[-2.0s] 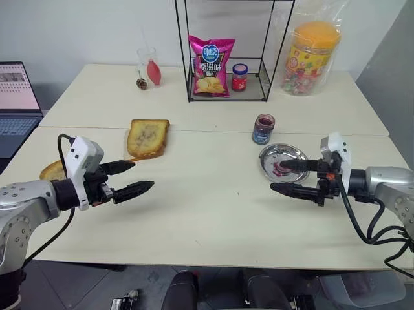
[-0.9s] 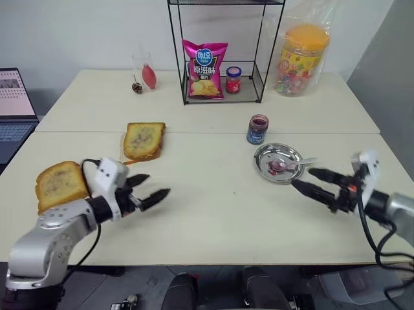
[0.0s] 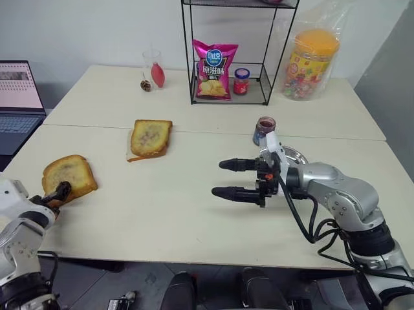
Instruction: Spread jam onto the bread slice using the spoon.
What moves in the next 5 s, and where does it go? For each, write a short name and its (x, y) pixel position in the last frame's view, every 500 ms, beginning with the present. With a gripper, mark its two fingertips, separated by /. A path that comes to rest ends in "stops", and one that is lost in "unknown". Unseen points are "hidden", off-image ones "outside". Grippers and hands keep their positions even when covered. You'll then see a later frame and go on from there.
toasted bread slice: (70, 180) (77, 178) (76, 178) (139, 120) (209, 166) (207, 172) (202, 178) (201, 178) (200, 178) stops
left gripper: (67, 183)/(63, 196) (72, 176)/(69, 186) (70, 181)/(70, 188) (131, 123)/(127, 129) (204, 164)/(200, 167) (199, 170)/(198, 175) (177, 171)/(195, 183) (202, 154)/(216, 175) (218, 145)/(230, 170) (218, 149)/(229, 176) (217, 149)/(228, 175)
right gripper: (219, 165)/(211, 191) (221, 158)/(212, 184) (223, 158)/(213, 182) (246, 166)/(237, 189) (258, 168)/(245, 188) (264, 169)/(249, 187) (272, 170)/(257, 186) (300, 161)/(298, 178) (315, 152)/(318, 171) (311, 145)/(312, 163) (307, 149)/(307, 160)

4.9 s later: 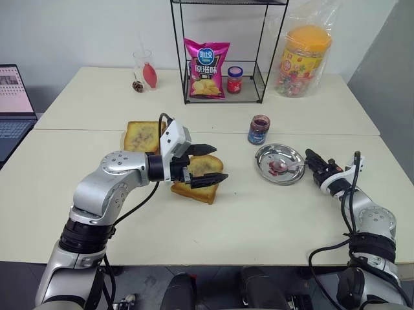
metal spoon: (293, 165) (291, 161) (284, 132) (279, 108) (275, 110) (271, 116) (273, 114) (273, 114) (275, 113) (277, 112) (278, 109)
left gripper: (217, 149)/(229, 176) (214, 147)/(226, 172) (209, 137)/(224, 159) (205, 129)/(223, 149) stops
right gripper: (307, 150)/(307, 161) (307, 146)/(308, 155) (297, 111)/(300, 122) (291, 83)/(293, 95) (284, 85)/(286, 96) (275, 95)/(278, 105) (283, 91)/(285, 102) (283, 93)/(285, 104) (286, 94)/(288, 104) (289, 95)/(291, 104) (294, 92)/(295, 101)

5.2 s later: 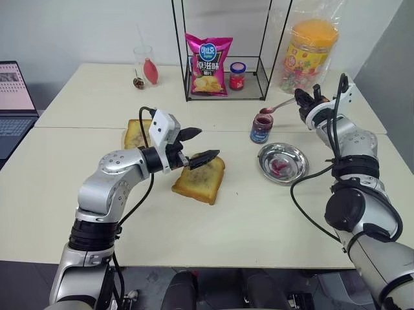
metal spoon: (279, 106) (255, 98) (213, 143) (201, 157) (201, 160) (195, 164) (201, 157) (207, 153) (215, 161) (248, 144) (295, 152)
left gripper: (202, 130)/(220, 150) (171, 142)/(191, 161) (144, 183)/(165, 201) (142, 182)/(164, 200) (140, 182)/(162, 201) (138, 178)/(162, 196) (139, 177)/(161, 195) (140, 177)/(161, 195) (140, 172)/(161, 190) (154, 143)/(171, 166) (207, 142)/(215, 170)
right gripper: (297, 89)/(297, 99) (273, 78)/(274, 89) (219, 118)/(224, 128) (200, 133)/(206, 142) (198, 136)/(205, 146) (200, 139)/(206, 148) (207, 132)/(212, 142) (213, 130)/(218, 140) (220, 138)/(226, 148) (259, 119)/(264, 130) (312, 133)/(314, 144)

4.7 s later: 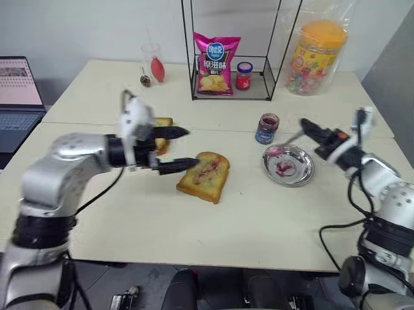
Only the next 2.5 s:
toasted bread slice: (204, 177) (195, 178) stops
metal spoon: (285, 143) (303, 158) (294, 158) stops
left gripper: (190, 132)/(201, 161) (219, 148)/(225, 176) (214, 150)/(221, 178) (208, 147)/(215, 174) (202, 145)/(211, 172) (176, 137)/(188, 162)
right gripper: (301, 120)/(304, 132) (320, 142)/(321, 152) (309, 140)/(310, 152) (306, 137)/(312, 153) (305, 135)/(313, 154) (325, 133)/(334, 150)

